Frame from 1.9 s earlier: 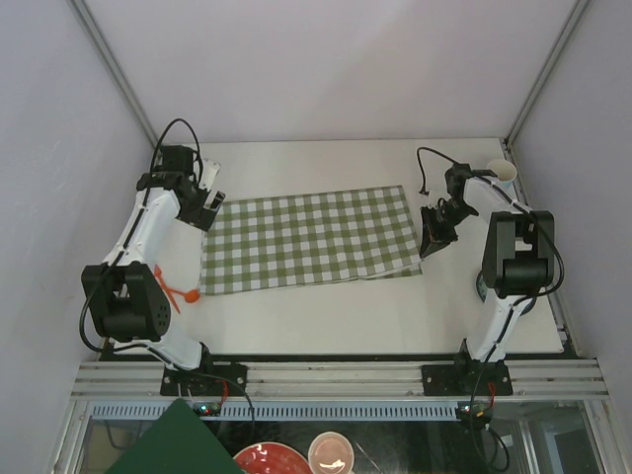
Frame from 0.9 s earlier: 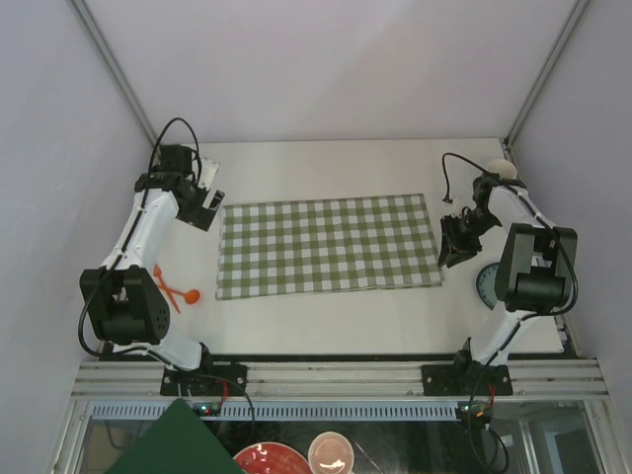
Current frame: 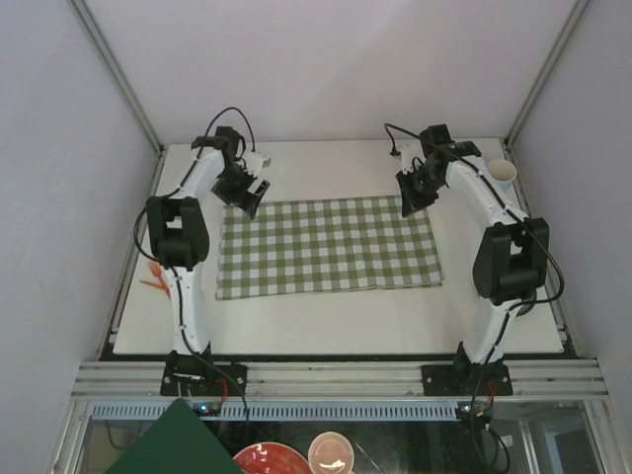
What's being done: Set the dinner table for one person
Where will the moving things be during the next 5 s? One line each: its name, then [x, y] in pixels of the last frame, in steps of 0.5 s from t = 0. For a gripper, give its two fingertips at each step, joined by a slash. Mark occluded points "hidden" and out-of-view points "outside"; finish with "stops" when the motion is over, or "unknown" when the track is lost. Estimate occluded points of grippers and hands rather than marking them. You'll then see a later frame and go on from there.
robot's left gripper: [232, 204]/[253, 217] [233, 209]/[255, 221] [227, 212]/[250, 224] [224, 204]/[247, 217] [217, 190]/[240, 207] [209, 178]/[231, 197] [195, 162]/[222, 181] [167, 205]/[201, 220] [180, 225]/[211, 238] [185, 227]/[215, 240] [189, 229]/[217, 242]
robot's right gripper: [405, 215]/[405, 214] [406, 215]/[406, 215] [412, 202]/[412, 202] [413, 203]/[413, 203] [417, 207]/[417, 207] [419, 209]/[419, 209] [416, 217]/[416, 217] [433, 209]/[435, 209] [483, 198]/[497, 196] [491, 179]/[503, 180] [480, 174]/[492, 175]

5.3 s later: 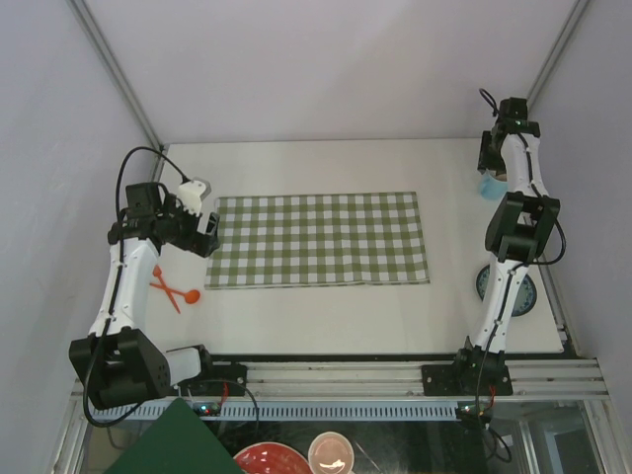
light blue mug: [497, 179] [496, 184] [491, 194] [471, 201] [440, 205] [414, 208] [409, 203] [402, 198] stops
robot's right gripper: [486, 173]/[497, 174] [491, 176]/[492, 176] [479, 184]/[480, 184] [471, 189]/[471, 189] [445, 202]/[445, 202] [411, 200]/[411, 200] [400, 197]/[400, 197] [399, 200]/[399, 199] [397, 202]/[397, 202] [394, 208]/[394, 207] [397, 211]/[401, 205]

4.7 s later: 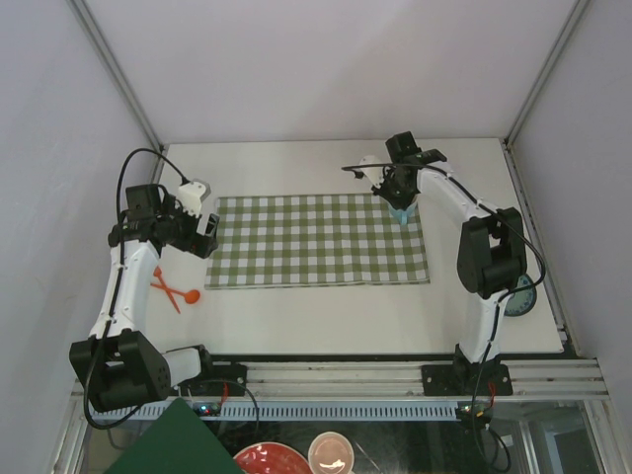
blue-green patterned plate: [507, 289] [507, 289] [507, 289] [507, 289] [507, 289] [505, 289] [498, 288] [494, 287] [494, 287] [490, 286] [478, 284]
robot's right gripper: [395, 207]/[395, 207] [401, 208]/[408, 195] [452, 188]/[467, 177] [508, 264]/[522, 262] [552, 286]/[552, 286] [545, 295]/[545, 295] [522, 276]/[522, 276] [512, 275]/[513, 275] [531, 287]/[531, 287] [529, 299]/[529, 299] [508, 292]/[508, 292]

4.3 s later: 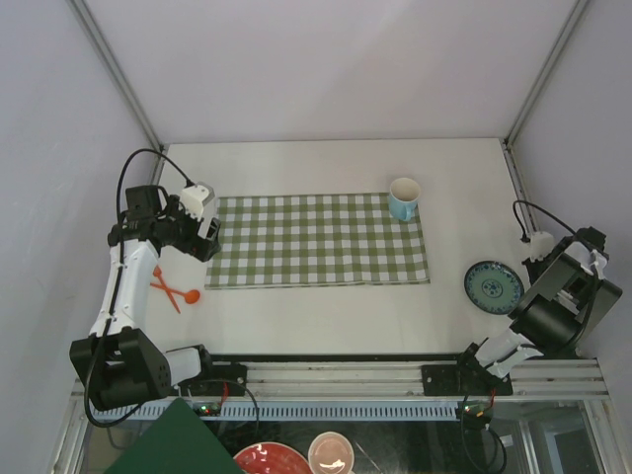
blue-green patterned plate: [494, 287] [482, 285] [471, 282] [459, 280] [459, 279] [459, 279] [459, 279] [459, 279] [454, 281] [461, 267] [435, 242]
robot's right gripper: [532, 297]/[532, 297] [516, 296]/[516, 296] [498, 286]/[498, 286] [490, 276]/[492, 276] [502, 239]/[513, 236] [482, 254]/[490, 251] [471, 258]/[479, 256] [467, 260]/[473, 258] [468, 269]/[468, 269] [479, 255]/[479, 255] [479, 223]/[479, 223]

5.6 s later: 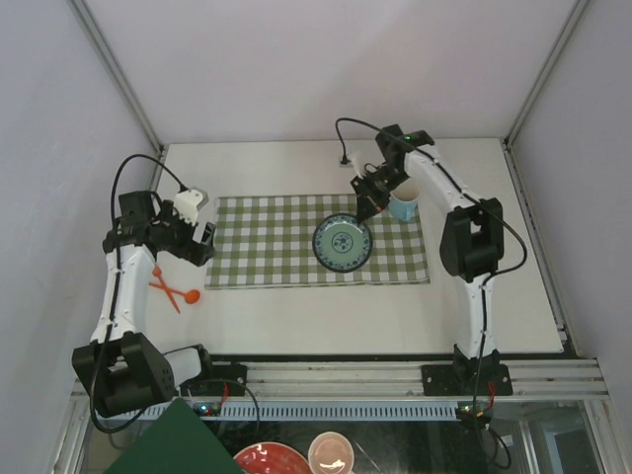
blue-green patterned plate: [343, 243] [313, 225] [306, 240] [305, 246] stops
robot's left gripper: [187, 236]/[214, 251] [179, 233]/[207, 247] [181, 233]/[209, 247] [181, 233]/[209, 248] [171, 241]/[200, 252] [131, 281]/[165, 273] [139, 285]/[170, 280] [142, 279]/[158, 299] [155, 267]/[153, 294] [176, 265]/[173, 290] [162, 272]/[158, 298]
robot's right gripper: [359, 222]/[359, 222] [328, 209]/[328, 209] [322, 228]/[322, 228] [318, 238]/[326, 229] [329, 203]/[341, 186] [429, 170]/[452, 158] [454, 205]/[477, 196] [466, 211]/[488, 205] [482, 221]/[504, 218] [493, 222]/[514, 221] [492, 227]/[512, 226]

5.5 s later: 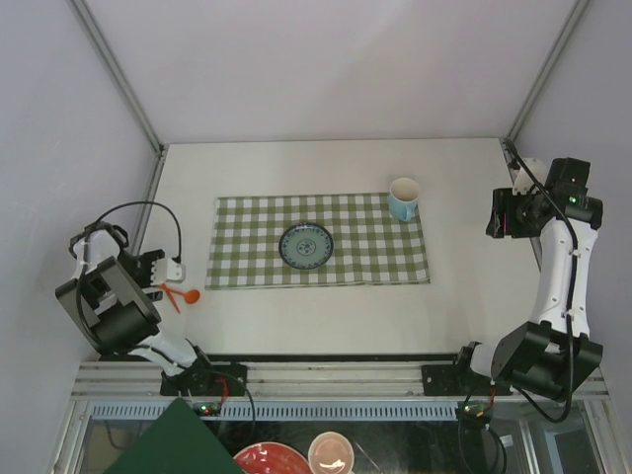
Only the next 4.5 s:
orange spoon: [177, 292] [177, 292] [177, 292] [177, 292] [179, 288] [184, 270] [240, 214] [349, 240] [371, 202] [359, 188]
robot's left gripper: [146, 279]/[144, 306] [145, 275]/[144, 300] [150, 278]/[149, 295] [153, 283]/[153, 295] [154, 288]/[154, 292] [157, 282]/[157, 282] [218, 224]/[218, 224] [327, 256]/[327, 256] [363, 225]/[363, 225] [360, 213]/[360, 213]
robot's right gripper: [489, 231]/[508, 230] [488, 230]/[507, 229] [488, 230]/[505, 230] [488, 230]/[503, 230] [486, 232]/[500, 231] [483, 237]/[496, 236] [478, 245]/[488, 244] [467, 258]/[476, 257] [464, 258]/[472, 256] [465, 264]/[471, 263]

